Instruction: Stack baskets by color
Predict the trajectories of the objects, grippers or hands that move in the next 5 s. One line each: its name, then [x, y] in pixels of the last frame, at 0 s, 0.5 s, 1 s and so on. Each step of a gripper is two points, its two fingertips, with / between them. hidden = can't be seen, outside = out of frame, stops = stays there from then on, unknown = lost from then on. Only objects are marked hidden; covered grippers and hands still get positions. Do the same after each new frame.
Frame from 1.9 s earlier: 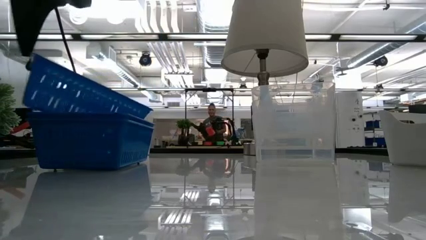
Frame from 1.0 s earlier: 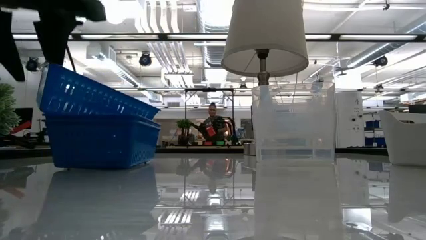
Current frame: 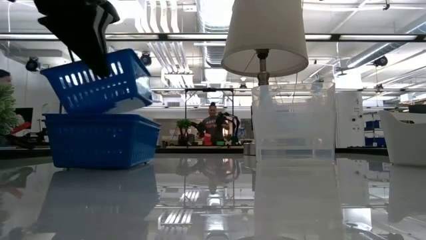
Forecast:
blue plastic basket: [100, 83] [98, 101] [100, 134] stops
white basket with handles: [413, 138] [413, 138] [413, 138] [413, 138] [413, 138] [413, 138] [413, 138] [413, 134] [414, 127] [415, 119] [344, 64]
robot's left gripper: [103, 77]/[103, 77] [99, 86]/[96, 87] [106, 76]/[94, 77] [144, 18]/[140, 18] [142, 47]/[140, 49] [135, 24]/[137, 26] [121, 5]/[126, 6] [120, 4]/[124, 5] [119, 3]/[124, 3] [119, 11]/[119, 10] outside
robot's right gripper: outside outside [308, 26]/[308, 26] [298, 49]/[298, 49] [307, 35]/[307, 35] [343, 34]/[340, 41] outside outside outside outside outside

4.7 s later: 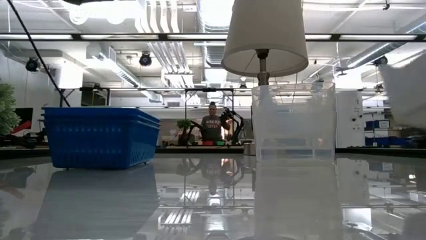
white basket with handles: [413, 93] [298, 45] [196, 16] [147, 55] [118, 64] [109, 75] [104, 89] [104, 92] stops
robot's left gripper: [113, 2]/outside outside outside outside outside outside outside outside outside outside outside
robot's right gripper: outside outside outside [159, 40]/[159, 40] [131, 46]/[131, 46] [123, 58]/[123, 58] [125, 58]/[126, 58] [124, 57]/[131, 55] [150, 45]/[154, 44] [194, 66]/[194, 65] [221, 51]/[220, 51]

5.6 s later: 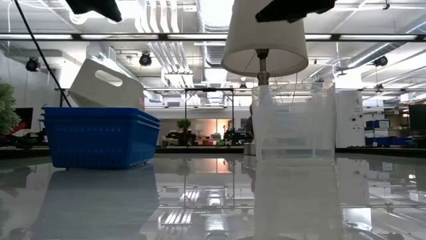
white basket with handles: [106, 93] [106, 93] [106, 93] [106, 93] [113, 89] [126, 77] [125, 92] [120, 98] [115, 103] [111, 109] [109, 117]
robot's left gripper: [121, 15]/[121, 12] [110, 63]/[106, 62] [118, 61]/[108, 62] [117, 77]/[111, 79] [113, 79]/[112, 79] [118, 61]/[118, 61] [108, 81]/[108, 81] [97, 75]/[97, 75] [96, 86]/[96, 86] [99, 87]/[96, 88] [132, 58]/[128, 56]
robot's right gripper: [260, 17]/[258, 19] [274, 14]/[270, 16] [274, 16]/[271, 17] [274, 17]/[271, 18] [274, 17]/[271, 18] [274, 18]/[271, 19] [272, 24]/[268, 25] [270, 26]/[267, 27] [269, 28]/[266, 28] [269, 28]/[266, 29] [264, 49]/[261, 49]

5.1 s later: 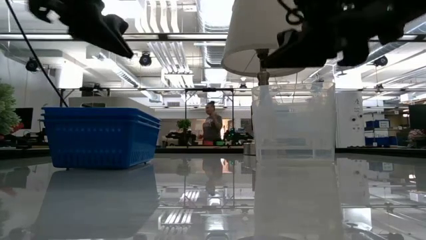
robot's left gripper: [132, 53]/[128, 52] [118, 24]/[118, 24] [99, 41]/[99, 41] [100, 61]/[100, 61] [102, 66]/[102, 66] [103, 73]/[103, 73] [103, 77]/[103, 77] stops
robot's right gripper: [264, 59]/[261, 58] [285, 36]/[284, 37] [318, 34]/[318, 34] [340, 26]/[339, 26] [342, 37]/[341, 37] [336, 49]/[336, 49] [333, 69]/[332, 69] [330, 74]/[330, 74] stops

